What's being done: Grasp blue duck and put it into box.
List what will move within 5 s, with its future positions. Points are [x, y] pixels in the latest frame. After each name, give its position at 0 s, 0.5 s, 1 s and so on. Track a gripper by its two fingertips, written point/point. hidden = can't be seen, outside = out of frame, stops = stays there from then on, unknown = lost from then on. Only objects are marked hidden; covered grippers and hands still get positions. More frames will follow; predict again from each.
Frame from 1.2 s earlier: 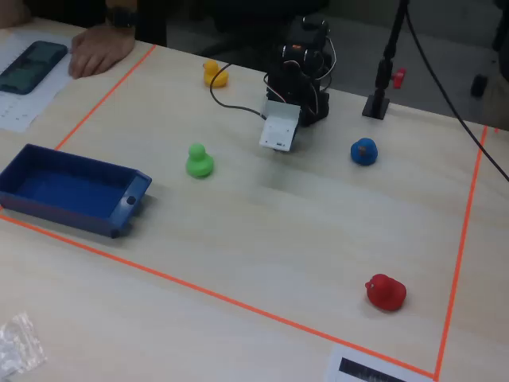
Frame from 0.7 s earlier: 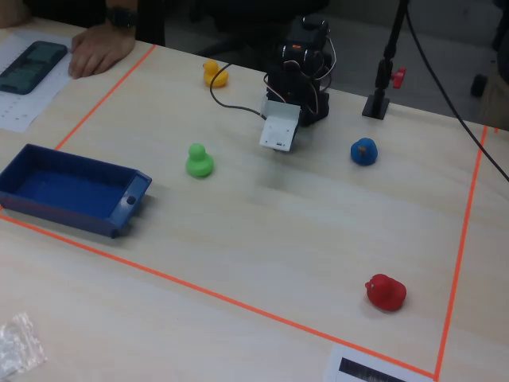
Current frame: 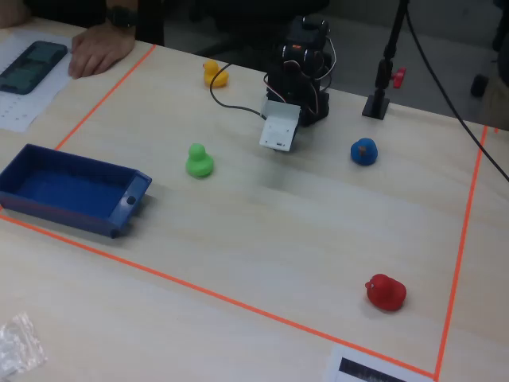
blue rubber duck: [364, 152] [364, 152] [364, 152] [364, 152] [364, 152] [364, 152] [364, 152] [364, 152] [359, 155] [348, 154] [273, 141]
black robot gripper: [283, 151]/[276, 150] [283, 152]/[276, 150] [287, 148]/[280, 146] [309, 127]/[301, 127] [374, 104]/[348, 103] [377, 123]/[352, 121] [381, 143]/[356, 139] [377, 157]/[353, 154] [370, 162]/[348, 158] [359, 160]/[338, 156] [282, 152]/[264, 139]

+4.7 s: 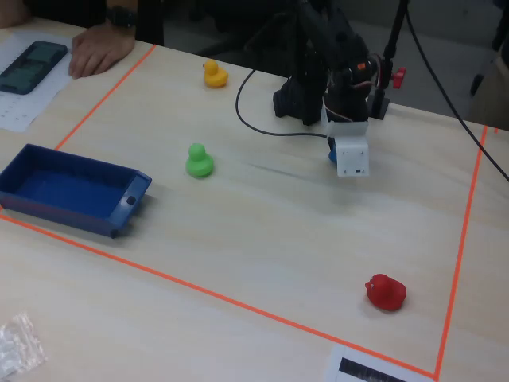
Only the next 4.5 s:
blue rubber duck: [342, 152] [227, 134] [111, 116] [70, 156] [65, 176] [61, 191] [59, 201] stops
black robot gripper: [353, 158]/[332, 154] [234, 148]/[218, 129] [115, 137]/[104, 104] [71, 174]/[66, 144] [68, 192]/[62, 162] [102, 157]/[98, 141] [171, 134]/[167, 129] [277, 144]/[269, 142] [282, 151]/[275, 149] [282, 151]/[275, 149]

